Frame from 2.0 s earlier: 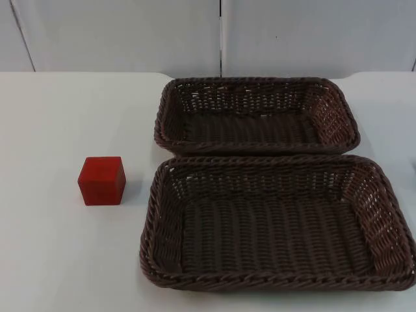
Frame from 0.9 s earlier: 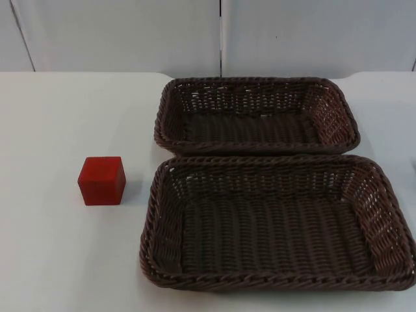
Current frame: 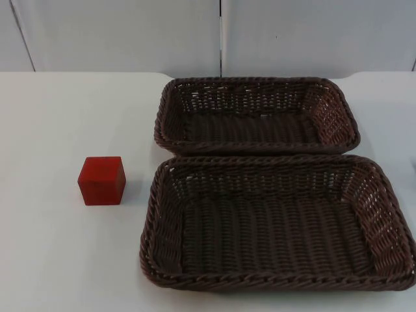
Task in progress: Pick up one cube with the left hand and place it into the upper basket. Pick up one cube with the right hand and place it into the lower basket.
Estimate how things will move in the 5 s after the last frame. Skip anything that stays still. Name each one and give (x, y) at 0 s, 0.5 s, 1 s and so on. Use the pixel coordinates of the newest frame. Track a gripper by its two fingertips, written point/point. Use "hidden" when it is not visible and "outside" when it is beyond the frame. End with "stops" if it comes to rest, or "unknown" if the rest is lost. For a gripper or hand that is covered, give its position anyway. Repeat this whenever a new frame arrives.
red cube: (102, 181) (102, 181) (102, 181) (102, 181) (102, 181) (102, 181) (102, 181) (101, 181) (95, 168) (85, 109) (74, 67)
robot's left gripper: outside outside outside/(60, 36) (47, 89)/(105, 89) (65, 128)/(117, 127) (71, 157)/(121, 157) (80, 171)/(129, 173) (80, 178)/(129, 180) (91, 179)/(118, 179) (82, 104)/(112, 103) (72, 65)/(103, 64)

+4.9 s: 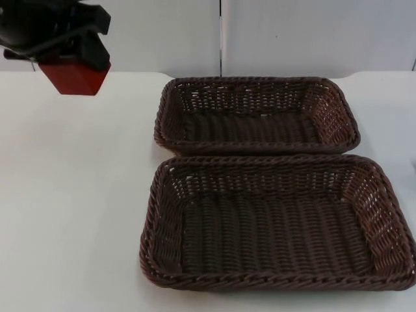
red cube: (74, 67) (73, 66) (77, 60) (152, 46) (199, 60) (221, 88) (220, 107) (222, 114) (226, 113) stops
robot's left gripper: (72, 65)/(104, 64) (72, 65)/(104, 63) (77, 59)/(108, 57) (149, 42)/(178, 42) (205, 55)/(231, 54) (218, 82)/(242, 82) (215, 105)/(239, 105) (215, 110)/(238, 111) (214, 89)/(248, 89) (213, 24)/(251, 23) (202, 20)/(242, 20)

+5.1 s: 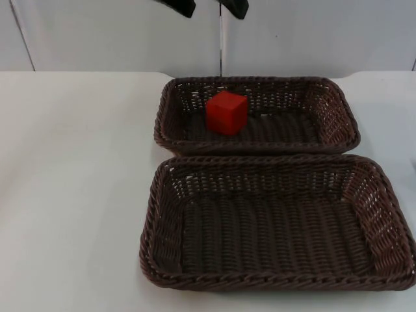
robot's left gripper: (199, 7)/(240, 7) outside outside outside (37, 17)/(98, 27) outside/(42, 15) outside/(23, 29) stops

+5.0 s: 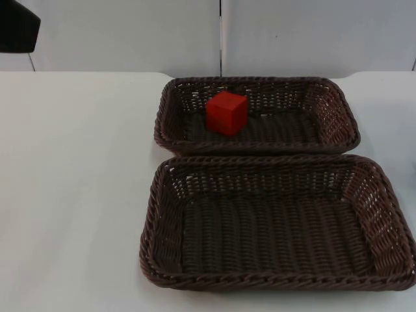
robot's right gripper: outside outside outside outside (410, 166)/outside outside outside outside outside outside outside

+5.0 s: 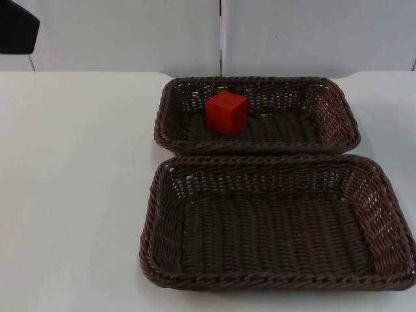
blue cube: hidden (397, 63) (324, 123) (306, 157) (286, 182) (276, 207) (276, 224) stops
robot's right gripper: outside (365, 69)/(396, 62) (280, 130)/(308, 115) (277, 165)/(302, 146) (255, 185)/(279, 167) (250, 214)/(273, 196) (252, 231)/(274, 213) (251, 233)/(276, 211) (247, 182)/(275, 162) (264, 84)/(297, 66) (272, 66)/(306, 49)

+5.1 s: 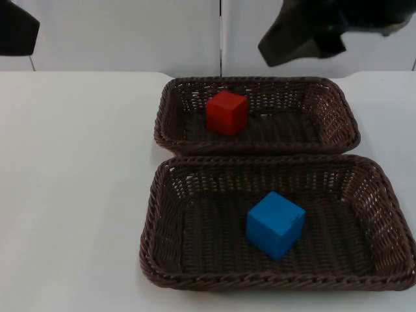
robot's left gripper: outside/(21, 32) outside outside outside outside outside outside outside outside outside outside
robot's right gripper: (276, 53)/(312, 35) (331, 16)/outside outside outside outside outside outside outside outside outside outside

